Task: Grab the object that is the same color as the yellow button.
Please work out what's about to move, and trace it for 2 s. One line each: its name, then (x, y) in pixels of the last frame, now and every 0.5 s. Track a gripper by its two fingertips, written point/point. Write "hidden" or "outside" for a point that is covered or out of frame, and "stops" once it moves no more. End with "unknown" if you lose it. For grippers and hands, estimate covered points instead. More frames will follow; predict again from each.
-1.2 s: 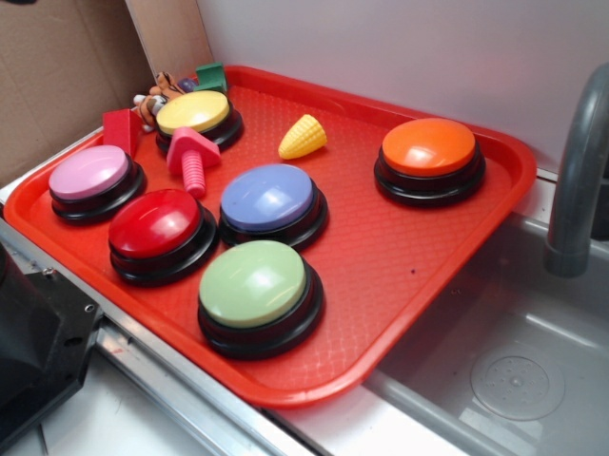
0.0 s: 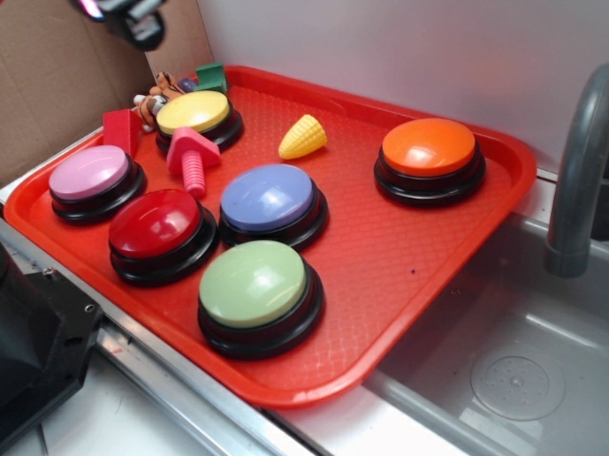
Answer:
yellow toy corn: (304, 137) (304, 137) (304, 137) (297, 138) (290, 140)
robot's right gripper: (122, 20)/(161, 41) (209, 80)/(260, 94) (270, 114)/(316, 130) (295, 137)/(338, 158) (296, 139)/(329, 154)

